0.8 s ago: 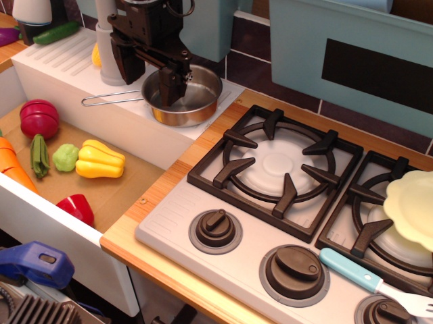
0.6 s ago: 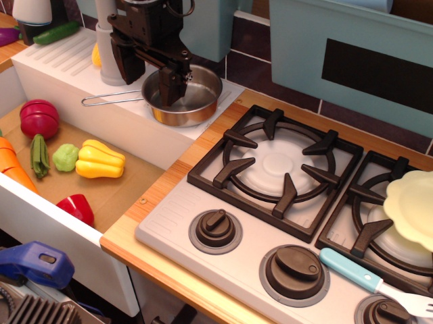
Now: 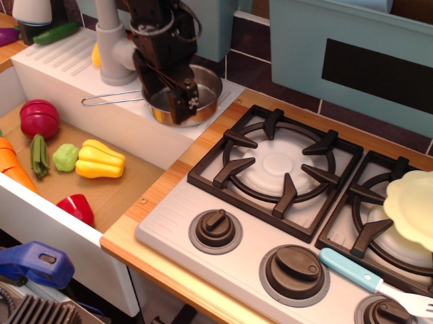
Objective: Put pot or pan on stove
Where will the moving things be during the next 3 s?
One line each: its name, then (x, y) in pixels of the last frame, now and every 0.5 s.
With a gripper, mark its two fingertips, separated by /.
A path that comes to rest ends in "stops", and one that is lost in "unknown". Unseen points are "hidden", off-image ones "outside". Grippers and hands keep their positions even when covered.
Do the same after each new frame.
small steel pot: (181, 96) (181, 96) (179, 96) (173, 98) (191, 102) (242, 111) (265, 119)
black robot gripper: (150, 99)/(179, 123) (169, 106)/(195, 130) (182, 113)/(202, 133) (187, 118)/(197, 128) (216, 122)/(226, 129) (275, 135)/(286, 141) (301, 142)/(313, 148)

